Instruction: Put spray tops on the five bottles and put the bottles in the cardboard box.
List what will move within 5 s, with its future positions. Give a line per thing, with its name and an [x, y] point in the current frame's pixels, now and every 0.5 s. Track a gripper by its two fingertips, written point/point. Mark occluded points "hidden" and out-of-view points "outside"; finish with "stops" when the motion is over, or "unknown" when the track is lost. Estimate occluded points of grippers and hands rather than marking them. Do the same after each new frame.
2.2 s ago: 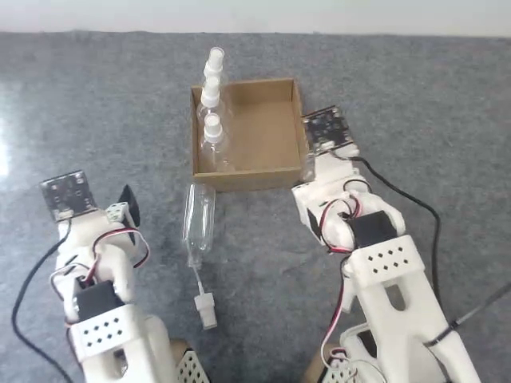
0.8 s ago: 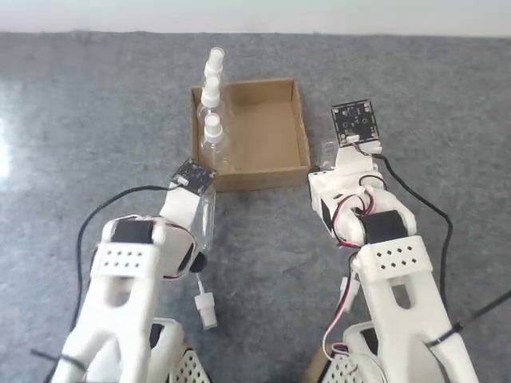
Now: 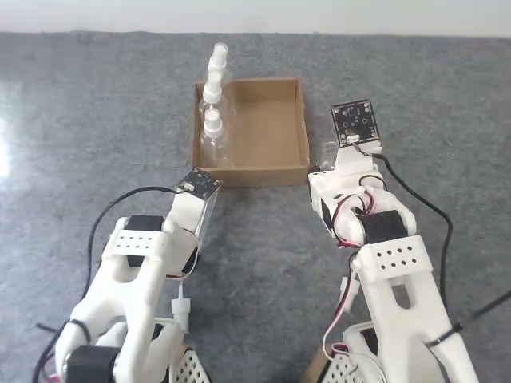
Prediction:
white spray top with tube: [181, 303] [173, 302] [166, 302] [155, 302] [155, 302] [155, 303] hidden hidden [117, 282] [116, 279] [109, 267]
left gripper: [175, 259]/[194, 266] [176, 259]/[192, 265] [162, 258]/[180, 266] [123, 251]/[148, 261] [127, 262]/[155, 273] [130, 273]/[162, 285] [131, 274]/[155, 283] [117, 264]/[134, 272] [101, 259]/[122, 267] [101, 266]/[124, 276] [101, 274]/[115, 284]

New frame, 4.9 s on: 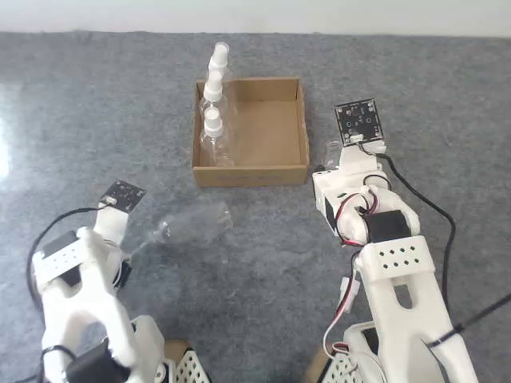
clear plastic bottle: [193, 223] [180, 212] [173, 222] [169, 227] stops
white spray top with tube: [112, 271] [96, 255] hidden hidden [20, 281] [20, 281] [20, 281] [20, 281] [20, 281] [20, 281] [25, 276]
left gripper: [105, 275]/[120, 286] [85, 267]/[98, 278] [50, 267]/[64, 276] [12, 273]/[26, 279] outside outside [0, 299]/[20, 306] [1, 300]/[22, 307] outside outside outside

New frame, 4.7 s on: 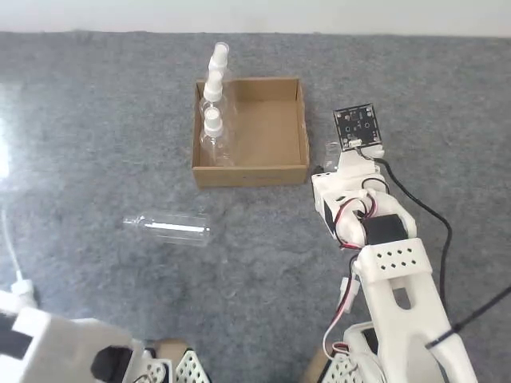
white spray top with tube: [20, 281] [29, 273] [39, 265] [51, 261] [49, 265] [48, 274] stops
left gripper: outside outside [18, 255]/[40, 272] [43, 247]/[77, 274] [38, 243]/[73, 273] [32, 244]/[62, 269] [37, 247]/[64, 272] [49, 249]/[74, 274] [57, 251]/[77, 277] [63, 255]/[81, 278] [57, 257]/[70, 274]

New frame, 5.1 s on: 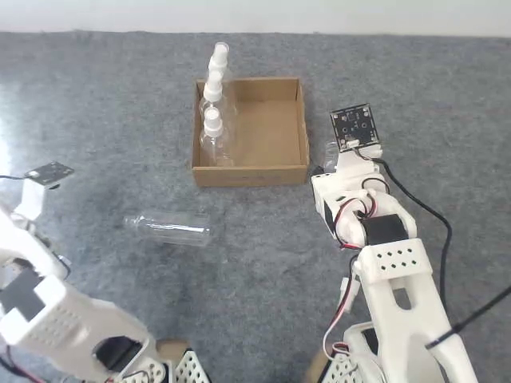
white spray top with tube: [46, 271] [26, 259] hidden hidden hidden hidden [83, 150] [104, 143] [114, 145] [120, 159] [131, 171]
clear plastic bottle: [337, 178] [337, 178] [334, 179] [330, 179] [327, 182] [321, 187] [314, 193] [298, 204] [279, 214] [257, 231] [248, 239]
left gripper: [56, 257]/[68, 274] [34, 242]/[47, 256] [41, 225]/[56, 234] [49, 207]/[65, 212] [57, 187]/[74, 188] [61, 166]/[78, 163] [69, 141]/[90, 131] [85, 126]/[107, 113] [81, 129]/[107, 113] [85, 148]/[109, 129] [96, 162]/[121, 143]
right gripper: [318, 166]/[353, 162] [318, 166]/[353, 162] [314, 167]/[349, 162] [310, 168]/[346, 162] [305, 171]/[341, 163] [297, 179]/[333, 167] [288, 186]/[324, 172] [272, 200]/[307, 182] [254, 211]/[286, 187] [231, 231]/[258, 200] [222, 243]/[246, 209]

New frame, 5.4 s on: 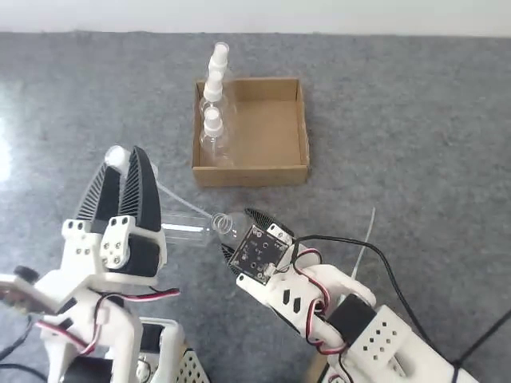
white spray top with tube: [144, 174] [165, 178] [181, 183] [198, 187] [213, 190] [220, 192] [223, 193] [222, 192] [217, 190] [214, 191] [202, 199]
clear plastic bottle: [248, 239] [248, 239] [249, 235] [252, 229] [255, 222] [257, 219] [258, 219] [256, 219] [253, 221] [250, 223] [240, 230]
left gripper: [109, 162]/[136, 146] [133, 161]/[161, 148] [154, 163]/[181, 154] [175, 165]/[200, 161] [189, 167]/[216, 166] [196, 169]/[223, 170] [199, 167]/[231, 171] [177, 162]/[213, 163] [135, 157]/[169, 148] [107, 148]/[140, 135] [117, 146]/[149, 135]
right gripper: [221, 243]/[245, 209] [221, 243]/[245, 209] [222, 238]/[248, 205] [224, 231]/[252, 198] [228, 224]/[257, 191] [231, 221]/[260, 189] [232, 220]/[261, 188] [229, 219]/[259, 188] [224, 219]/[255, 189] [221, 221]/[252, 190] [210, 229]/[240, 195]

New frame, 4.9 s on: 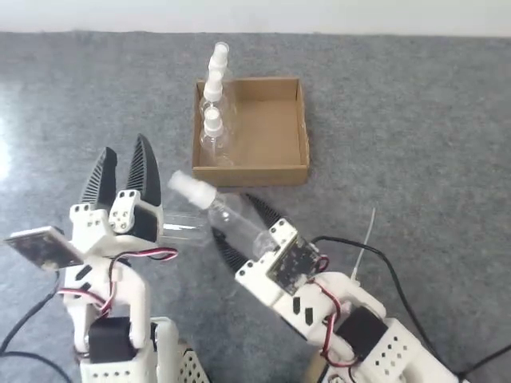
white spray top with tube: [204, 197] [194, 206] [195, 206] [199, 206] [212, 199] [215, 200] [215, 200] [217, 199] [227, 203] [231, 207] [227, 209]
clear plastic bottle: [241, 229] [233, 235] [233, 235] [232, 232] [242, 225] [245, 227] [245, 226] [245, 226] [248, 225] [245, 220] [242, 218]
left gripper: [109, 146]/[141, 133] [148, 146]/[180, 140] [175, 150]/[204, 151] [181, 153]/[212, 156] [168, 155]/[209, 160] [109, 154]/[150, 147] [120, 169]/[154, 162] [168, 172]/[200, 180] [182, 179]/[214, 185] [185, 177]/[218, 183] [179, 178]/[213, 181]
right gripper: [212, 227]/[243, 193] [203, 236]/[231, 200] [204, 235]/[232, 199] [204, 235]/[231, 199] [212, 226]/[242, 192] stops

